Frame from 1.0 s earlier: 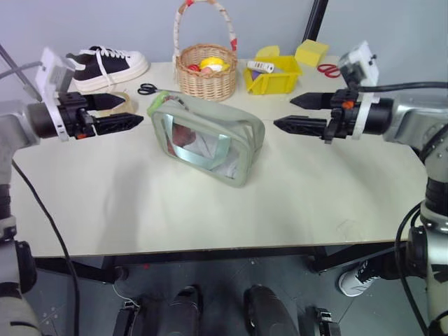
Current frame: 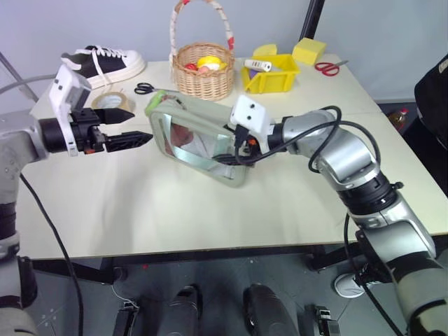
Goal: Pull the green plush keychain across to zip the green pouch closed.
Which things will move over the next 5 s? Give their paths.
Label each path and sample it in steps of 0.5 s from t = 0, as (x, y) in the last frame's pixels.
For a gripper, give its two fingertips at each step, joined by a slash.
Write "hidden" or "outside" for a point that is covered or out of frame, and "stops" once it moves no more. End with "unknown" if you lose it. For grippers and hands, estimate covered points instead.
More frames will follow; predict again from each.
green zipper pouch: (206, 138) (193, 142) (197, 150) stops
green plush ring keychain: (155, 102) (137, 116) (134, 140) (134, 139) (133, 141) (132, 141) (145, 109) (172, 125) (183, 134) stops
left gripper: (135, 116)/(153, 136) (125, 117)/(146, 137) (124, 115)/(144, 136) (117, 116)/(138, 134) (103, 129)/(124, 145) (122, 131)/(132, 141) (141, 99)/(144, 103) (165, 104)/(174, 120) (161, 113)/(175, 135) (149, 138)/(156, 148) (147, 145)/(151, 150)
right gripper: (223, 127)/(211, 158) (215, 133)/(210, 142) (228, 136)/(224, 145) (242, 116)/(239, 142) (241, 137)/(238, 144) (240, 139)/(237, 146) (239, 137)/(237, 144) (239, 137)/(236, 143) (239, 136)/(236, 142) (238, 135)/(235, 142) (238, 121)/(234, 140)

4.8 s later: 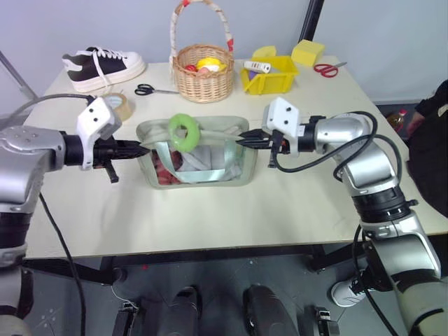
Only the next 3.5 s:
green plush ring keychain: (183, 132) (184, 131) (186, 132) (188, 130) (228, 116) (278, 113) (272, 141) (270, 155)
right gripper: (238, 135)/(235, 141) (237, 105)/(232, 137) (211, 103)/(206, 146) (183, 108)/(179, 149) (225, 104)/(222, 127) (275, 108)/(273, 117) (270, 139)/(267, 146) (269, 153)/(265, 160)

